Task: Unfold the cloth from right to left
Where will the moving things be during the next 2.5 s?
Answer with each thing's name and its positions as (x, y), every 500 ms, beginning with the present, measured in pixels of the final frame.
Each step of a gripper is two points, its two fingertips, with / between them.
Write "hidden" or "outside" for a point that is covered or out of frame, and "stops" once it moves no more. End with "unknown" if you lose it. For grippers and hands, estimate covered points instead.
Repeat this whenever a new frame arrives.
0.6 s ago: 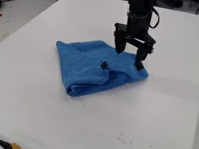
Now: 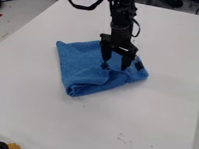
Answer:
blue cloth: (95, 66) (95, 66) (95, 66) (94, 66) (90, 68) (85, 70)
black robot gripper: (105, 61)/(123, 70) (96, 61)/(113, 69) (96, 63)/(106, 67) (91, 62)/(94, 63) (60, 66)/(64, 67) (32, 84)/(35, 85)

